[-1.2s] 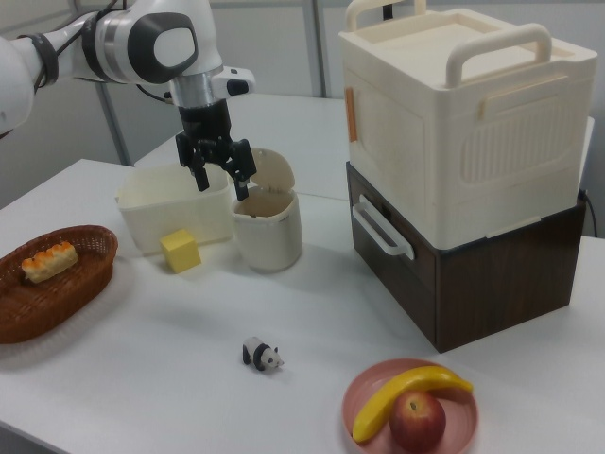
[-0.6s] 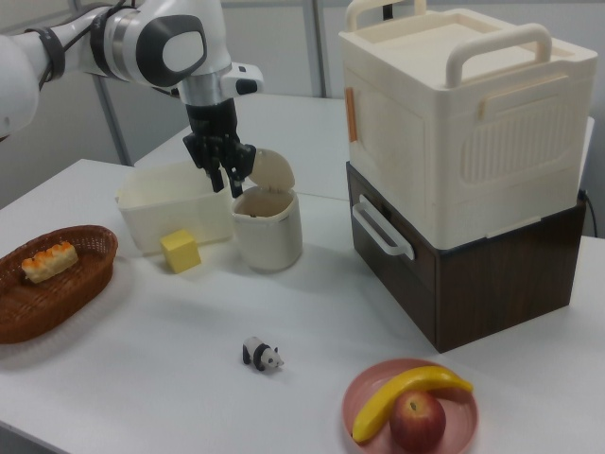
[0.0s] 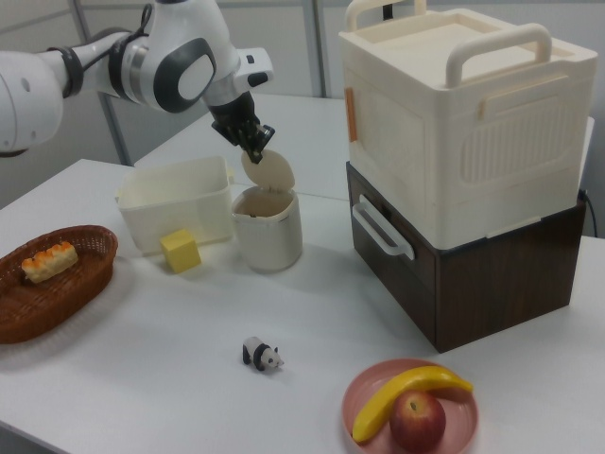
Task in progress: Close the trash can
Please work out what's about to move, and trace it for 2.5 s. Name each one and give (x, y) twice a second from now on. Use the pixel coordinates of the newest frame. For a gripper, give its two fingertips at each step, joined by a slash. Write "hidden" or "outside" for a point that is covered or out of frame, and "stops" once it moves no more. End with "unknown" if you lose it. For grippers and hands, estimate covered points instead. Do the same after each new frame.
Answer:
white trash can lid: (268, 169) (267, 171) (266, 173) (264, 187) (264, 198) (264, 200)
black robot gripper: (254, 162)/(259, 163) (256, 160)/(261, 161) (258, 158)/(263, 159) (252, 182)/(257, 183) (241, 194)/(248, 196) (229, 191)/(241, 195)

